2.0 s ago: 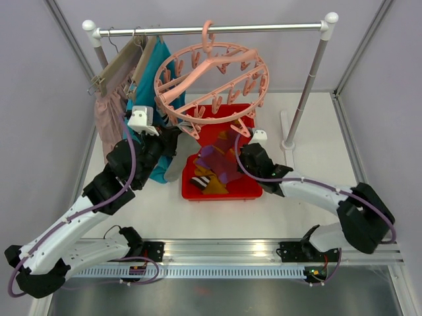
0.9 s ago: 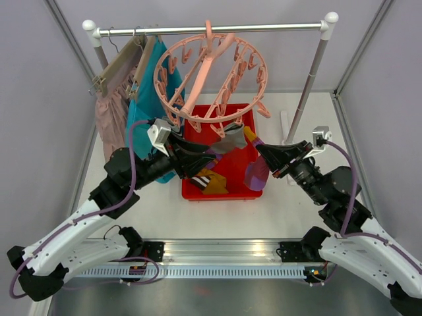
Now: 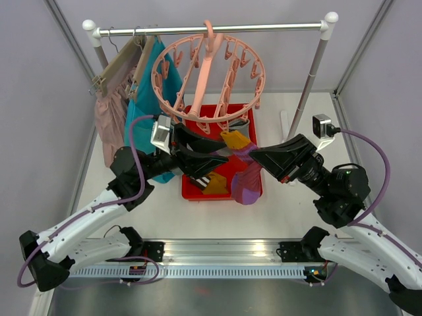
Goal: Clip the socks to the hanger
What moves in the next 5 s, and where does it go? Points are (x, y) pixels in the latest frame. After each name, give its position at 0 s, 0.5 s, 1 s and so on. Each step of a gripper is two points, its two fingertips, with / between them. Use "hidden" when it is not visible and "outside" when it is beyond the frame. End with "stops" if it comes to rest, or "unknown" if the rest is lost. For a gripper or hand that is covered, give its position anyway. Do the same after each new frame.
maroon sock with yellow cuff: (244, 169) (240, 167) (238, 168) (235, 167) (227, 166) (213, 169) (207, 171) (202, 171) stops
grey sock with striped cuff: (236, 138) (238, 144) (237, 145) (238, 144) (236, 146) (231, 147) (229, 149) (229, 149) (228, 149) (226, 149) (223, 149)
robot's left gripper: (226, 144)/(228, 157) (229, 144)/(228, 158) (230, 142)/(229, 156) (229, 141)/(229, 152) (228, 147)/(228, 147) (213, 149)/(213, 149) (204, 153)/(204, 153) (201, 154)/(201, 154) (199, 154)/(199, 154) stops
robot's right gripper: (249, 149)/(249, 149) (246, 147)/(246, 147) (245, 148)/(245, 148) (240, 148)/(240, 148) (245, 145)/(247, 139) (253, 129)/(267, 126) (257, 125)/(273, 120) (249, 125)/(262, 117) (239, 127)/(249, 117) (238, 121)/(248, 111) (238, 117)/(244, 110)

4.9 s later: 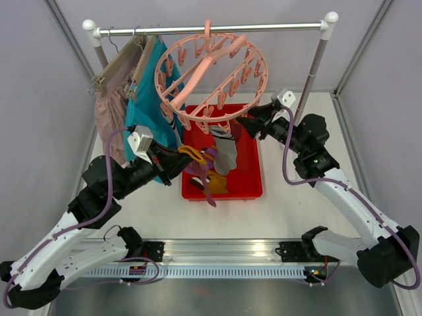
pink round clip hanger: (211, 78) (205, 78) stops
maroon sock with yellow cuff: (199, 171) (213, 171) (224, 171) (227, 169) (229, 168) stops
grey sock with striped cuff: (224, 149) (210, 146) (203, 144) (208, 145) (211, 145) (210, 145) stops
robot's left gripper: (197, 153)/(197, 153) (207, 154)/(207, 154) (225, 147)/(225, 147) (229, 143)/(229, 143) (230, 142)/(230, 142) (231, 139)/(231, 139) (232, 137)/(232, 137) stops
robot's right gripper: (238, 117)/(245, 109) (232, 117)/(236, 113) stops

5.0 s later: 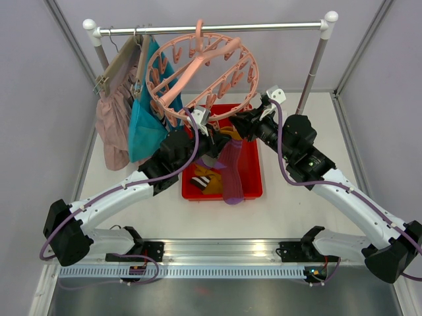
maroon sock with yellow cuff: (229, 165) (227, 162) (223, 160) (199, 145) (188, 142) (186, 142) (184, 142) (184, 142) (183, 141) (184, 141) (188, 144)
purple sock with orange stripes: (219, 146) (219, 146) (219, 146) (219, 146) (219, 146) (219, 146) (219, 146) (219, 146) (221, 145) (225, 149) (229, 161)
grey sock with striped cuff: (207, 145) (206, 145) (204, 145) (193, 133) (187, 128) (186, 127) (186, 127) (185, 126) (185, 126) (185, 127) (187, 131)
robot's left gripper: (230, 136)/(230, 136) (227, 132)/(227, 132) (221, 128)/(221, 128) (197, 119)/(197, 119) (180, 117)/(180, 117) (177, 116)/(177, 116) (176, 115)/(176, 115) (177, 115)/(177, 115) (175, 115)/(175, 115) (175, 115)/(175, 115) (183, 122)/(183, 122)
robot's right gripper: (231, 116)/(235, 114) (232, 116)/(236, 113) (228, 120)/(240, 113) (234, 126)/(248, 118) (231, 147)/(242, 142) (215, 166)/(224, 161) (205, 165)/(214, 159) (205, 167)/(214, 161) (208, 163)/(208, 163) (218, 165)/(218, 165) (232, 160)/(232, 160)

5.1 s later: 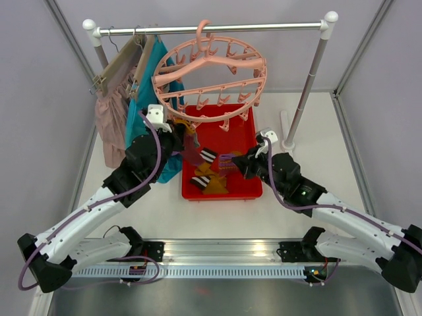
maroon sock with yellow cuff: (189, 144) (200, 152) stops
purple sock with orange stripes: (229, 163) (234, 164) (232, 167) (230, 171) (230, 170) (221, 166) (210, 164) (205, 162) stops
grey sock with striped cuff: (187, 132) (182, 136) (184, 141) stops
robot's left gripper: (183, 123)/(183, 123) (183, 134)/(188, 136) (207, 148)/(211, 155) (222, 152)/(226, 160) (231, 158)/(231, 158) (224, 153)/(224, 153) (209, 151)/(209, 151) (205, 149)/(205, 149) stops
robot's right gripper: (233, 158)/(233, 158) (240, 150)/(240, 150) (240, 150)/(240, 150) (239, 156)/(239, 156) (237, 157)/(237, 156) (245, 131)/(258, 124) (250, 126)/(261, 119) (237, 136)/(247, 125) (226, 139)/(237, 126) (225, 132)/(236, 120) (222, 125)/(233, 114)

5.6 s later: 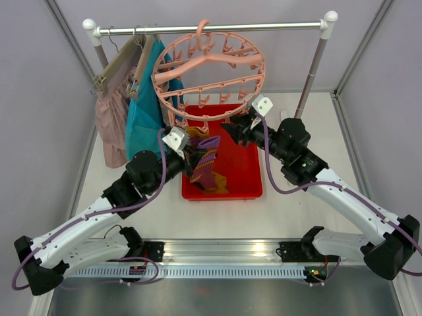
robot's left gripper: (206, 149)/(206, 149) (213, 150)/(213, 150) (214, 148)/(214, 148) (216, 148)/(216, 148) (215, 146)/(215, 146) (214, 146)/(214, 146) (213, 146)/(213, 146) (215, 144)/(215, 144) (215, 143)/(215, 143) (215, 142)/(215, 142) (203, 137)/(203, 137)
robot's right gripper: (222, 123)/(227, 118) (220, 123)/(224, 119) (220, 124)/(225, 120) (220, 124)/(224, 120) (220, 124)/(225, 120) (221, 124)/(225, 120) (221, 124)/(225, 120) (220, 124)/(224, 120) (220, 124)/(224, 120) (220, 124)/(224, 120) (224, 130)/(237, 120)

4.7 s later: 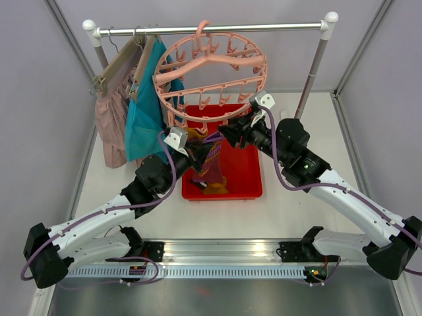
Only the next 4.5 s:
maroon sock with yellow cuff: (199, 153) (189, 150) (176, 145) (171, 143) (169, 142) (170, 142) (172, 143) (174, 144) (182, 144) (192, 148)
purple sock with orange stripes: (210, 160) (199, 153) (187, 146) (182, 144) (180, 144) (180, 144) (181, 144) (183, 145) (190, 149) (202, 151)
mustard sock with striped cuff: (207, 167) (207, 167) (207, 167) (207, 167) (207, 167) (207, 167) (207, 167) (214, 169) (229, 165) (243, 162)
grey sock with striped cuff: (180, 140) hidden (171, 126) (172, 126) (172, 126) (172, 127) (172, 127) (172, 128) (173, 131) (174, 136)
robot's left gripper: (213, 142)/(213, 142) (193, 129)/(193, 129) (173, 115)/(173, 115) (169, 114)/(169, 114) (167, 114)/(167, 114) (168, 115)/(168, 115) (170, 116)/(170, 116) (173, 118)/(173, 118) (183, 125)/(183, 125) (190, 138)/(193, 139)
robot's right gripper: (219, 126)/(226, 120) (230, 136)/(243, 126) (225, 152)/(238, 144) (216, 158)/(228, 154) (210, 151)/(222, 149) (212, 154)/(221, 153) (214, 153)/(214, 153) (227, 161)/(227, 161) (243, 148)/(243, 148) (250, 138)/(250, 138)

